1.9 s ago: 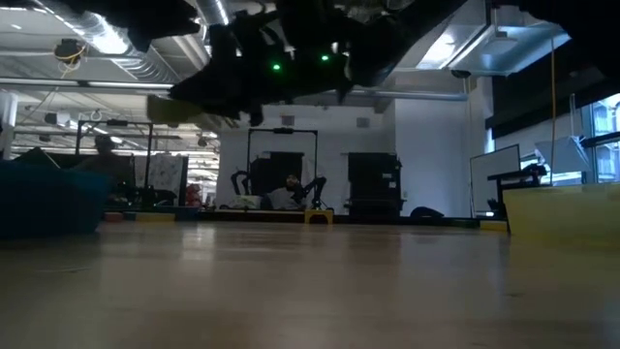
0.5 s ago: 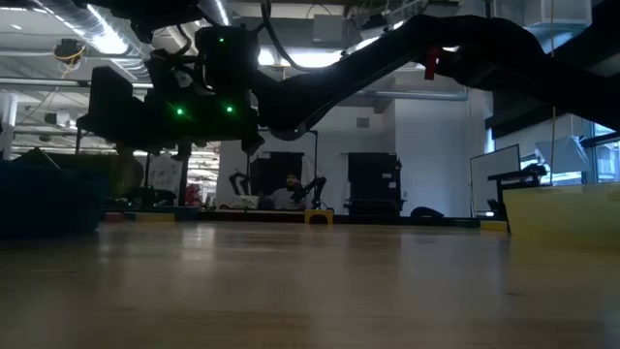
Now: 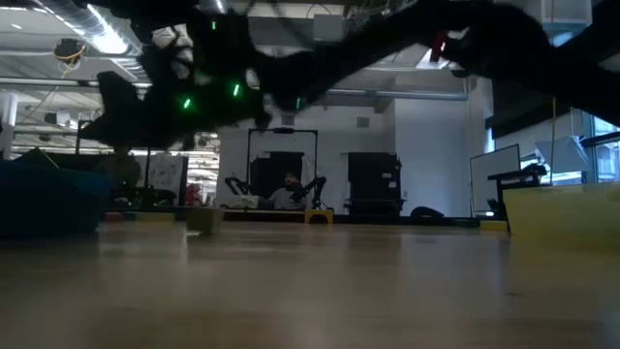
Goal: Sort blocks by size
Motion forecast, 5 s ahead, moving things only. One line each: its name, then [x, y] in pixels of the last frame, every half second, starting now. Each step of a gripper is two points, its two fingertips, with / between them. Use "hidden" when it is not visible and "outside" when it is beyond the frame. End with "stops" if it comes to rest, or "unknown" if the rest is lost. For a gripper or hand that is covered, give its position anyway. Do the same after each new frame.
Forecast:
green rectangular block: [203, 221] [215, 222] [215, 222] [215, 222] [215, 222] [215, 222] [215, 222] [214, 222] [211, 219] [208, 216] [180, 144]
robot's left gripper: [202, 15]/[200, 3] [200, 16]/[198, 3] [201, 14]/[199, 1] [216, 29]/[217, 11] [214, 116]/[223, 104] [217, 173]/[228, 170] [213, 200]/[229, 200] [216, 221]/[236, 222] [221, 222]/[226, 225] [212, 220]/[212, 221] [192, 157]/[191, 157]
robot's right gripper: [82, 129]/[99, 135] [169, 131]/[177, 133] [291, 148]/[295, 147] [324, 127]/[330, 131] [325, 131]/[331, 134] [325, 132]/[331, 135] [326, 136]/[332, 139] stops

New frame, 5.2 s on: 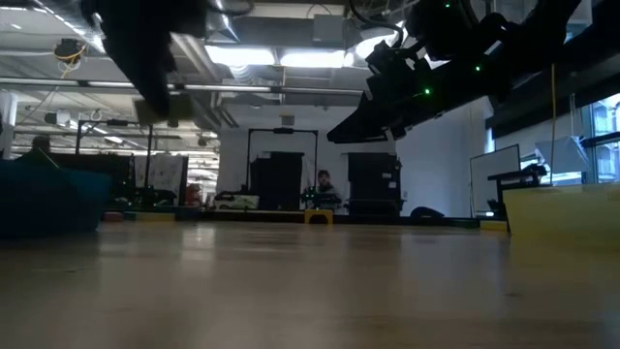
green rectangular block: [164, 109] [46, 78] hidden hidden hidden hidden hidden hidden hidden hidden hidden
robot's left gripper: [170, 120]/[169, 119] [51, 88]/[43, 83] outside outside [25, 113]/outside [190, 104]/[175, 96] [209, 137]/[196, 131] [205, 146]/[192, 140] [209, 146]/[197, 142] stops
robot's right gripper: [328, 140]/[333, 142] [328, 141]/[334, 143] [328, 141]/[334, 143] [328, 141]/[334, 143] [328, 139]/[333, 142] [327, 138]/[333, 139] [317, 141]/[330, 137] [308, 177]/[317, 171] [315, 209]/[323, 205] [321, 217]/[328, 214] [321, 219]/[326, 215]

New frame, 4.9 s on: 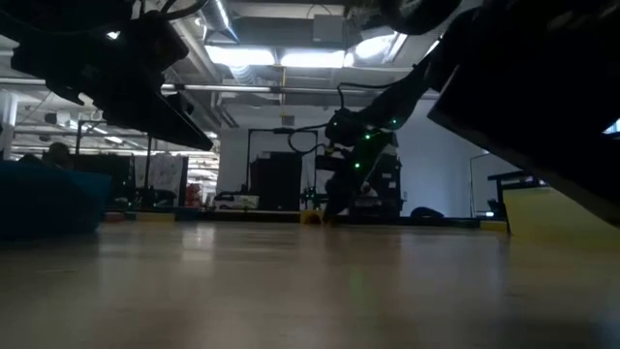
yellow arch block: [315, 217] [314, 217] [312, 217] [300, 202] [269, 169] [216, 140] [155, 115] [94, 106] [73, 133] [73, 160] [74, 171]
robot's left gripper: [209, 147]/[198, 142] [209, 147]/[198, 142] [208, 148]/[197, 144] [205, 141]/[196, 134] [191, 100]/[184, 89] [190, 49]/[189, 38] [181, 24]/[179, 14] stops
robot's right gripper: [324, 220]/[329, 216] [316, 214]/[322, 211] [318, 214]/[322, 212] [309, 203]/[313, 200] [273, 165]/[277, 163] [228, 140]/[232, 139] [169, 110]/[175, 112] [103, 110]/[114, 112] [82, 131]/[96, 131] [77, 162]/[96, 162] [110, 130]/[128, 130]

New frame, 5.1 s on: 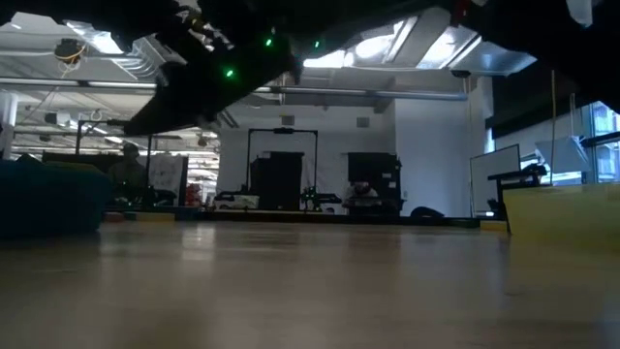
robot's left gripper: [182, 21]/[180, 10] [182, 26]/[179, 15] [185, 38]/[183, 28] [200, 94]/[206, 91] [180, 143]/[189, 146] [170, 165]/[179, 169] [168, 182]/[182, 186] [157, 207]/[169, 213] [163, 211]/[173, 216] [171, 196]/[178, 201] [162, 205]/[164, 207]
robot's right gripper: [125, 129]/[140, 130] [227, 123]/[232, 125] [333, 122]/[341, 117] [355, 104]/[370, 103] [334, 64]/[350, 71] [334, 59]/[349, 67] [336, 62]/[352, 66] [336, 56]/[352, 57] stops

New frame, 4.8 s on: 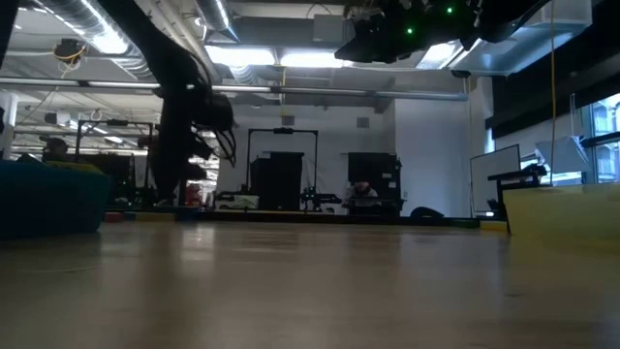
flat yellow block: [155, 217] [155, 217] [164, 218] [187, 220] [188, 221] [188, 221] [188, 221] [190, 221] [194, 209] [203, 159] [220, 64]
robot's left gripper: [162, 192]/[165, 195] [158, 208]/[159, 208] [169, 214]/[169, 214] [199, 212]/[199, 212] [205, 174]/[205, 175] [186, 197]/[192, 201] [182, 213]/[188, 216] [182, 224]/[187, 226] [189, 222]/[191, 224] [218, 158]/[219, 157] [233, 64]/[232, 60]
robot's right gripper: [335, 56]/[349, 57] [335, 58]/[349, 58] [335, 58]/[349, 58] [335, 61]/[349, 61] [335, 61]/[349, 61] [335, 62]/[349, 62] [335, 62]/[349, 62] [335, 62]/[349, 62] [335, 63]/[349, 63] [337, 37]/[345, 42] [323, 12]/[324, 22]

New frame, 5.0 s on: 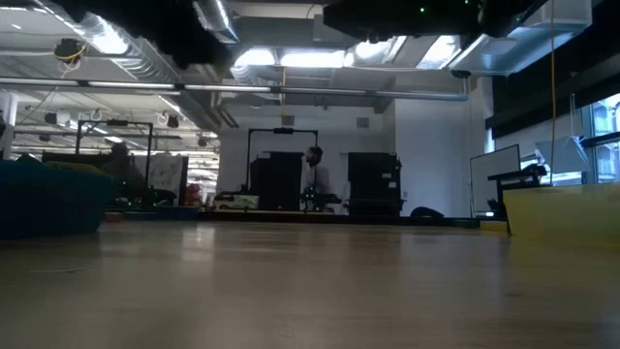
flat yellow block: [220, 64] [255, 13] [262, 29] [264, 34] [264, 35] [309, 57] [402, 92] [492, 125] hidden hidden hidden
robot's left gripper: [233, 64]/[232, 60] [253, 25]/[252, 21] [267, 30]/[266, 26] [268, 33]/[268, 29] [268, 38]/[267, 31] [228, 112]/[225, 109] [211, 141]/[207, 140] stops
robot's right gripper: [323, 12]/[324, 22] [292, 12]/[294, 26] [265, 8]/[265, 26] [258, 6]/[258, 18] [258, 13]/[258, 20] [295, 43]/[299, 48] [383, 95]/[389, 96] [493, 137]/[501, 134] [564, 197]/[575, 192] [560, 201]/[576, 192] [491, 149]/[509, 140]

